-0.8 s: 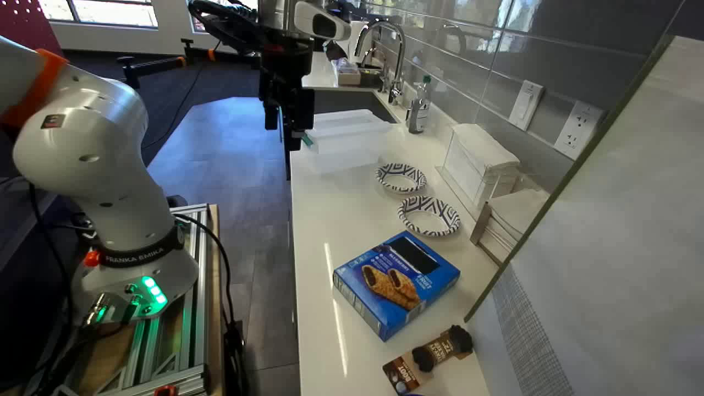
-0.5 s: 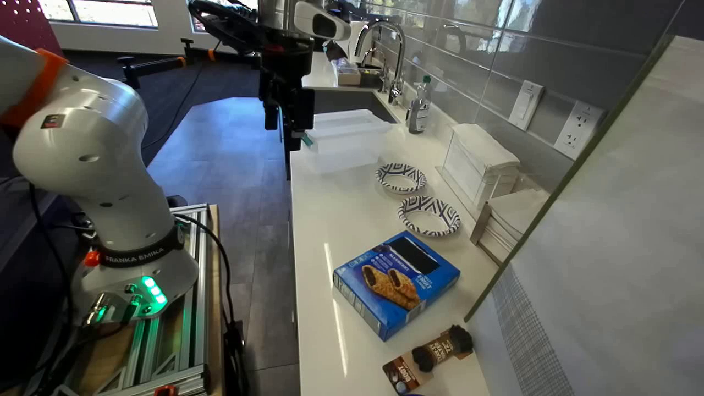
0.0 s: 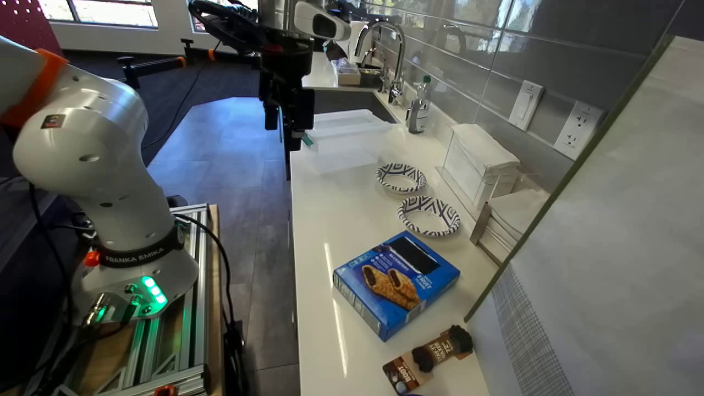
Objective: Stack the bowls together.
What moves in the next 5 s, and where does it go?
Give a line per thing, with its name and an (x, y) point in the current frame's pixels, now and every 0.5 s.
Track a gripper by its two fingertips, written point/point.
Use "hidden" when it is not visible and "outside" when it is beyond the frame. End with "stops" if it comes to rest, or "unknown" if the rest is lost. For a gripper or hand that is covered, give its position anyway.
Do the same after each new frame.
gripper: (294, 151)/(273, 132) (294, 151)/(273, 132) (339, 154)/(322, 135) (381, 168)/(362, 149) (419, 177)/(396, 155) (418, 176)/(396, 153) (430, 186)/(412, 156) (450, 216)/(434, 183) (454, 237)/(436, 207) (442, 249)/(429, 225) (439, 247)/(432, 233)

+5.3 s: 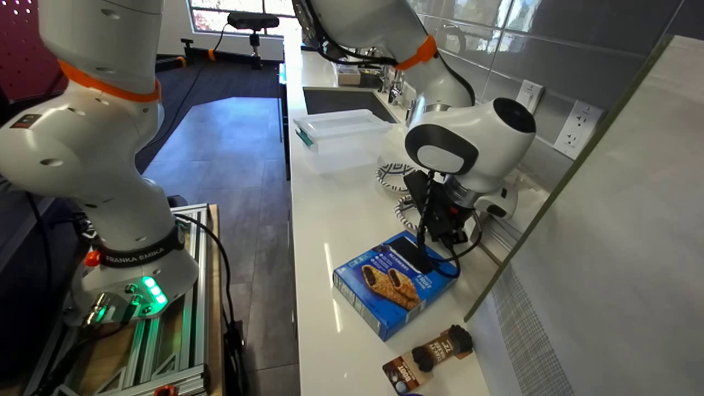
black and white patterned bowl: (427, 216) (424, 213) (418, 191) (402, 172) (386, 158) (391, 159) (397, 165) (397, 174) stops
gripper: (435, 242)/(431, 234) (432, 233)/(431, 231) (439, 215)/(438, 213) (411, 190)/(410, 188) (391, 176)/(391, 175) (399, 177)/(398, 176) (406, 181)/(405, 180) (409, 190)/(402, 175) (413, 192)/(395, 168) (420, 167)/(395, 146) (422, 133)/(393, 113)

